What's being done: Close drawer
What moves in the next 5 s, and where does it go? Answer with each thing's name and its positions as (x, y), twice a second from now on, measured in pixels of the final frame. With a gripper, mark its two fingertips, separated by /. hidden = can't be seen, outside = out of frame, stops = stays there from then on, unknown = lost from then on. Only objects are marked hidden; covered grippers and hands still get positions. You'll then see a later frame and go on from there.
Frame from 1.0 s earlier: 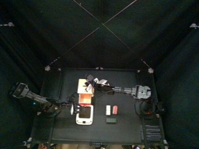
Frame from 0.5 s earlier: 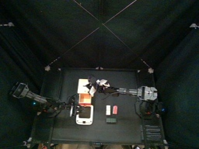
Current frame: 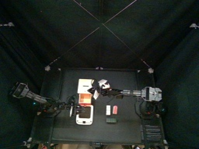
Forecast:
red-fronted wooden drawer: (85, 99) (85, 99) (85, 99) (85, 99) (85, 98) (85, 97) (85, 97) (85, 96) (85, 94) (86, 92) (86, 91)
left gripper: (85, 109)/(85, 111) (85, 109)/(85, 111) (85, 108)/(84, 110) (85, 107)/(85, 108) (86, 105)/(86, 107) (87, 104)/(86, 105) (87, 103)/(87, 104) (88, 103)/(87, 104) (88, 101)/(88, 102) (89, 97)/(89, 99) (90, 96)/(89, 97)
right gripper: (87, 90)/(88, 91) (88, 89)/(89, 90) (86, 84)/(87, 86) (85, 82)/(87, 84) (85, 82)/(86, 84) (85, 83)/(86, 85) stops

